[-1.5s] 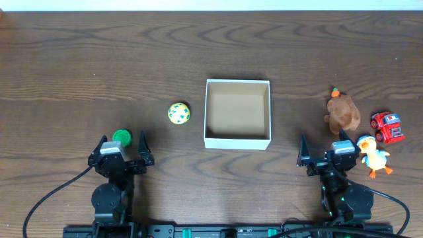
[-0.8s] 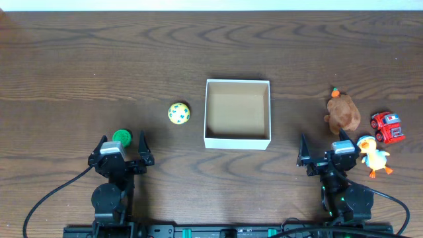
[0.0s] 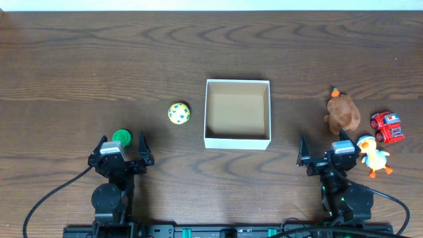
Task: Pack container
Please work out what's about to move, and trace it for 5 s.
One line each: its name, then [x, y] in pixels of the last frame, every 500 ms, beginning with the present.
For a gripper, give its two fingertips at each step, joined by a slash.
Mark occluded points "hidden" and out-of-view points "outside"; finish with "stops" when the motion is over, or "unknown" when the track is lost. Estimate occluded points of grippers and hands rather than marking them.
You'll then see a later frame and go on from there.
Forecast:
robot's right gripper: [302, 135]/[338, 130] [302, 135]/[338, 130] [302, 135]/[338, 130] [302, 135]/[338, 131] [310, 129]/[348, 125] [324, 106]/[364, 106] [369, 100]/[410, 106] [382, 110]/[419, 114] [372, 121]/[404, 125] [382, 123]/[399, 125] [383, 120]/[395, 123]

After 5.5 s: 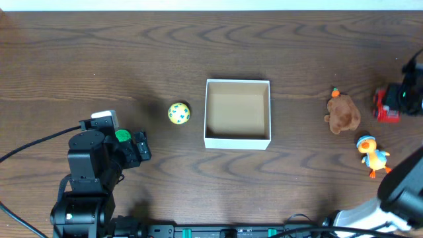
red toy fire truck: [387, 106] [316, 57] [264, 98] [251, 108] stops
brown capybara plush: [342, 112] [342, 112] [342, 112] [342, 112] [342, 112] [342, 112] [343, 112] [319, 103] [257, 83] [240, 86] [235, 94]
robot's right gripper: [385, 97]/[399, 101] [304, 56]/[320, 57] [248, 97]/[261, 99] [247, 103]/[259, 106] [239, 76]/[273, 79] [347, 74]/[385, 84] [339, 115]/[353, 118] [349, 86]/[350, 87] [259, 82]/[260, 82] [233, 104]/[234, 104] [221, 106]/[244, 109]

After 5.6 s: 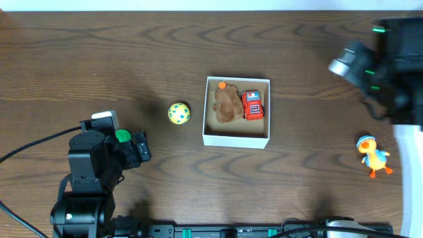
yellow duck toy with blue hat: [373, 155] [373, 155] [372, 156] [369, 148] [330, 110] [293, 98] [272, 111] [251, 124] [242, 129] stops
robot's left gripper: [108, 136]/[144, 131] [108, 136]/[144, 131] [108, 136]/[144, 131] [108, 136]/[144, 131] [108, 136]/[144, 131] [108, 136]/[144, 131] [108, 136]/[144, 131] [108, 136]/[144, 131] [129, 120]/[162, 116] [150, 106]/[180, 103] [166, 115]/[194, 113]
robot's right gripper: [345, 58]/[381, 82] [377, 120]/[404, 146] [363, 146]/[377, 159] [366, 152]/[366, 152] [350, 97]/[350, 97] [263, 109]/[263, 109] [248, 127]/[254, 125] [250, 90]/[276, 84] [331, 94]/[363, 109] [325, 109]/[355, 123] [325, 109]/[355, 123]

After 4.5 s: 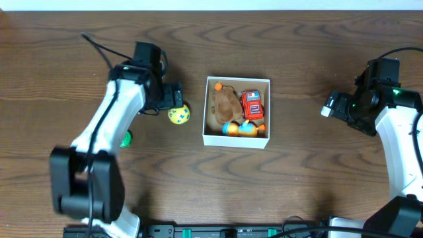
yellow ball with blue marks: [178, 113] [185, 115] [183, 115] [187, 101] hidden [216, 126] stops
robot's left gripper: [150, 106]/[180, 103] [166, 115]/[194, 113] [178, 113]/[185, 113] [176, 106]/[183, 106] [218, 108]/[225, 111] [209, 116]/[232, 126] [145, 93]/[184, 98] [89, 127]/[120, 110] [108, 144]/[135, 129] stops

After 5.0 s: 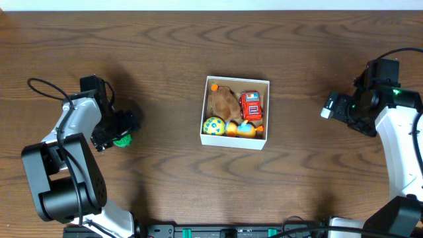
brown capybara plush: [225, 103] [225, 103] [225, 103] [225, 103] [225, 103] [225, 103] [224, 103] [223, 103] [221, 104] [218, 105] [216, 105]
green round toy: [122, 138] [122, 138] [121, 139] [121, 141] hidden hidden [242, 132] stops
robot's left gripper: [111, 144]/[136, 130] [111, 150]/[135, 136] [114, 146]/[132, 136] [116, 147]/[129, 140] [152, 98]/[168, 96] [236, 116]/[250, 122] [225, 112]/[247, 123] [115, 85]/[145, 81] [99, 91]/[127, 83] [100, 91]/[128, 83] [95, 85]/[131, 77]
robot's right gripper: [324, 111]/[355, 125] [324, 111]/[355, 125] [324, 111]/[355, 125] [324, 111]/[355, 125] [324, 111]/[355, 124] [324, 110]/[355, 124] [324, 111]/[355, 124] [318, 107]/[319, 107] [277, 93]/[277, 93] [259, 84]/[262, 84] [298, 71]/[322, 73]

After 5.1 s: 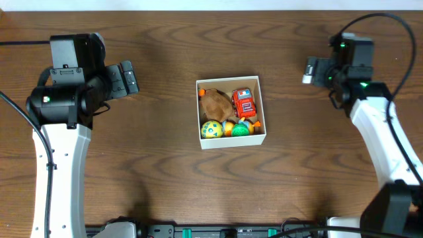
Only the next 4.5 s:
robot's left gripper: [93, 81]/[131, 74] [102, 87]/[141, 84] [104, 139]/[144, 139] [102, 156]/[141, 154] stops
robot's right gripper: [308, 65]/[341, 68] [330, 77]/[368, 82] [338, 127]/[379, 136] [334, 149]/[373, 159] [329, 164]/[367, 173] [322, 158]/[361, 161] [303, 135]/[340, 130] [301, 136]/[337, 130] [304, 134]/[341, 129] [307, 133]/[344, 132]

